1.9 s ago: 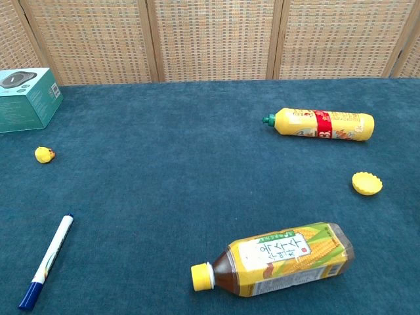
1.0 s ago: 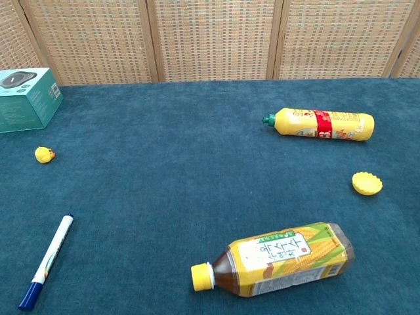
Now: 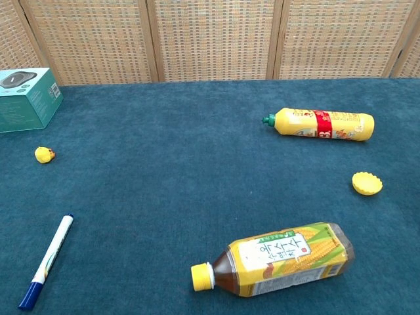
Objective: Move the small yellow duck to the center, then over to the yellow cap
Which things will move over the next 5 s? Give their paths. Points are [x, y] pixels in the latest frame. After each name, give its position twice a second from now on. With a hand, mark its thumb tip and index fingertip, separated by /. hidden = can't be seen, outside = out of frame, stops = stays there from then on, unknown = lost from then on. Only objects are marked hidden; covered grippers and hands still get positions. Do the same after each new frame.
small yellow duck: [45, 155] [45, 155] [45, 155] [45, 155] [45, 155] [45, 156] [43, 158] [47, 152] [82, 135] [147, 128] [200, 151]
left robot hand: outside outside [9, 152]/[24, 133] [24, 155]/[39, 138] [30, 162]/[44, 144] [35, 165]/[47, 148] [37, 165]/[47, 151] [41, 159]/[49, 146] [76, 142]/[85, 128] [141, 136]/[151, 121] [194, 158]/[203, 145]

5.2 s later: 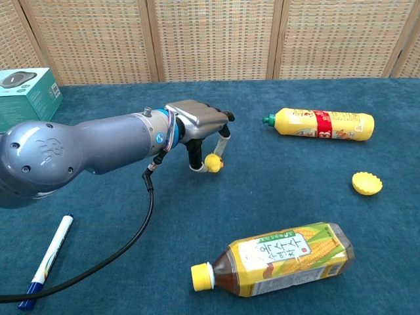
small yellow duck: [214, 163] [215, 175] stops
left robot hand: [207, 169]/[217, 156] [208, 178]/[219, 167] [197, 156]/[226, 113] [71, 133]/[94, 64] outside outside outside outside outside outside outside
right robot hand: outside outside outside outside outside [416, 169]/[381, 96] [296, 182]/[269, 127] [222, 191]/[205, 151] [199, 182]/[188, 152] [211, 182]/[201, 157] [217, 183]/[210, 164]

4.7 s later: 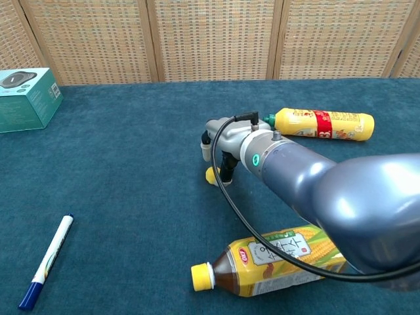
small yellow duck: [215, 175] [218, 177] [220, 176] [233, 162] [276, 149] [331, 155] [360, 166] [365, 177] [366, 181] stops
right robot hand: [216, 182]/[207, 160] [218, 184]/[211, 167] [220, 183]/[214, 169] [233, 170]/[227, 155] [276, 157]/[269, 142] [331, 163]/[323, 147] [361, 174]/[353, 159] [367, 185]/[358, 169] [373, 183]/[357, 158] [390, 171]/[365, 120] [409, 167]/[381, 94]

